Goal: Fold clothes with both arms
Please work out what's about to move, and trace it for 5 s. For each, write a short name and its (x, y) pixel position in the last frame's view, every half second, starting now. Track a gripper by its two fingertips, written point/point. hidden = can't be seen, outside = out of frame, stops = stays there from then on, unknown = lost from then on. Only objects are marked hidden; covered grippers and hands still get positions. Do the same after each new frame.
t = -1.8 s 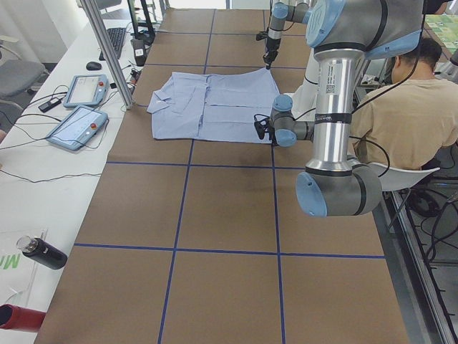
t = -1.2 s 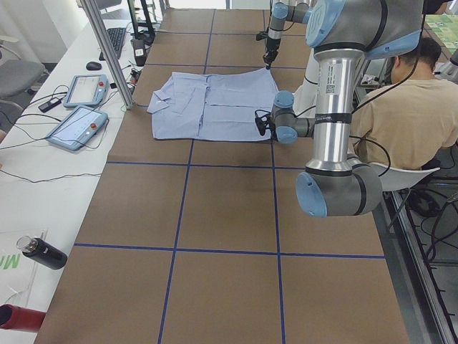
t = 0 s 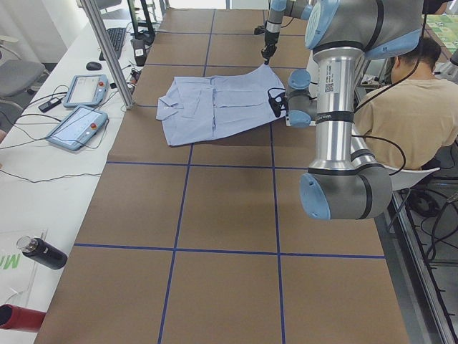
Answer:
light blue shirt: (218, 105) (214, 107) (209, 108) (207, 109) (205, 108) (203, 108) (199, 107) (196, 107) (194, 108) stops
robot's left gripper: (288, 115)/(287, 115) (276, 114)/(276, 113) (257, 114)/(257, 114) (243, 123)/(243, 123) (236, 117)/(236, 116) (225, 116)/(225, 116) (202, 117)/(202, 117) (189, 124)/(189, 124) (179, 129)/(179, 128) (173, 133)/(173, 133) (171, 135)/(171, 135)
robot's right gripper: (266, 66)/(267, 66) (255, 59)/(255, 59) (246, 56)/(246, 56) (235, 54)/(236, 54) (230, 54)/(230, 53) (226, 54)/(226, 54) (213, 55)/(213, 55) (199, 56)/(199, 56) (187, 61)/(188, 61) (183, 67)/(184, 67) (182, 71)/(182, 71)

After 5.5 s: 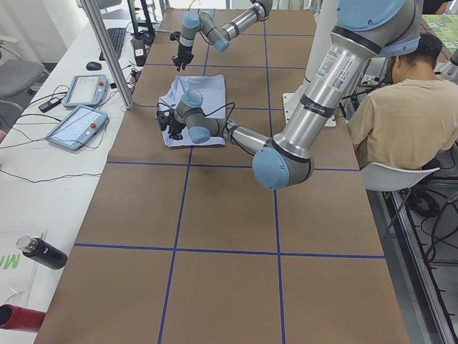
light blue shirt: (193, 111) (193, 111) (193, 111) (193, 111) (193, 111) (193, 111) (195, 110) (203, 105) (224, 98) (243, 92) (243, 92)
robot's left gripper: (171, 137)/(170, 134) (170, 134)/(168, 129) (168, 134)/(166, 127) (168, 132)/(166, 126) (167, 132)/(166, 126) (167, 133)/(166, 127) (167, 133)/(166, 127) (167, 133)/(166, 127) (168, 132)/(166, 126) (169, 127)/(168, 121) (191, 117)/(189, 109)
robot's right gripper: (179, 72)/(183, 71) (181, 71)/(188, 70) (204, 71)/(213, 70) (217, 72)/(225, 71) (216, 76)/(224, 75) (216, 77)/(223, 77) (220, 77)/(220, 77) (229, 68)/(230, 68) (258, 62)/(258, 61) (286, 60)/(288, 59) (275, 58)/(283, 52)

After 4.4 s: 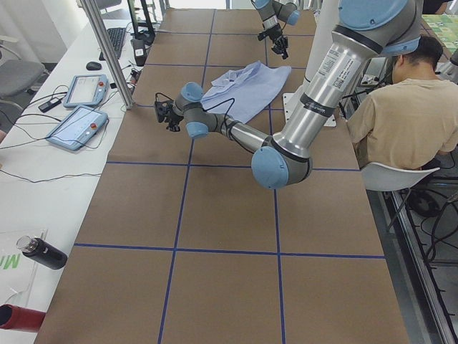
light blue shirt: (243, 92) (243, 92) (243, 92) (243, 92) (243, 92) (243, 93) (242, 93) (242, 94) (238, 96) (227, 100) (216, 104)
robot's left gripper: (168, 129)/(167, 123) (186, 117)/(184, 110) (217, 119)/(213, 110) (233, 125)/(228, 117) (238, 128)/(232, 120) (239, 130)/(234, 123) (235, 128)/(234, 126) (234, 125)/(234, 125) (218, 125)/(218, 125) (181, 122)/(181, 122) (167, 115)/(167, 115)
robot's right gripper: (285, 59)/(285, 59) (279, 59)/(286, 53) (246, 60)/(257, 57) (226, 65)/(236, 63) (223, 65)/(233, 64) (222, 65)/(232, 64) (221, 64)/(231, 63) (221, 63)/(231, 62) (220, 63)/(230, 62) (218, 62)/(229, 62) (217, 64)/(227, 64)

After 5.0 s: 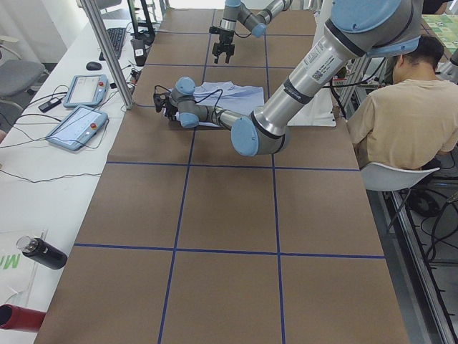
robot's left gripper: (167, 116)/(167, 115) (160, 118)/(159, 110) (158, 129)/(158, 116) (160, 134)/(160, 121) stops
robot's right gripper: (217, 64)/(227, 64) (217, 69)/(226, 69) (224, 82)/(232, 79) (239, 93)/(240, 91) (244, 97)/(244, 97) (242, 94)/(242, 94) (243, 82)/(243, 82) (243, 78)/(243, 78) (243, 81)/(244, 81) (246, 86)/(254, 84) (250, 89)/(259, 86)

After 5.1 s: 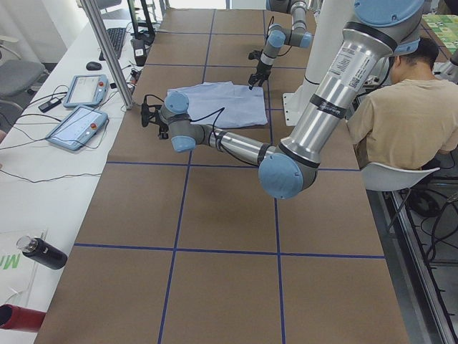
robot's left gripper: (160, 135)/(160, 122) (160, 135)/(160, 122) (160, 136)/(160, 122) (160, 136)/(160, 122) (160, 135)/(160, 122) (162, 130)/(162, 116) (194, 111)/(190, 98) (236, 119)/(231, 107) (256, 128)/(251, 117) (264, 130)/(259, 120) (266, 129)/(261, 120)
robot's right gripper: (251, 90)/(259, 87) (250, 91)/(258, 88) (250, 93)/(258, 90) (250, 94)/(257, 91) (254, 92)/(254, 92) (254, 89)/(254, 89) (259, 89)/(259, 89) stops

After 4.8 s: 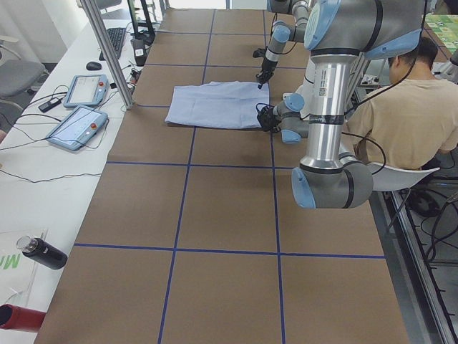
light blue shirt: (218, 105) (218, 105) (219, 105) (225, 103) (231, 101) (229, 103) (224, 104) (219, 104) (214, 105) stops
robot's left gripper: (266, 130)/(261, 120) (266, 127)/(263, 122) (265, 119)/(265, 119) (274, 97)/(274, 97) (275, 85)/(274, 85) (257, 89)/(256, 89) (236, 95)/(236, 95) (214, 101)/(214, 101) (200, 114)/(200, 114) (193, 119)/(193, 119) (184, 128)/(181, 122)
robot's right gripper: (260, 89)/(260, 89) (260, 89)/(260, 89) (260, 88)/(260, 88) (265, 77)/(265, 77) (265, 65)/(266, 65) (250, 69)/(251, 69) (239, 70)/(240, 70) (222, 78)/(222, 78) (208, 85)/(209, 85) (201, 89)/(201, 89) (188, 88)/(195, 86)

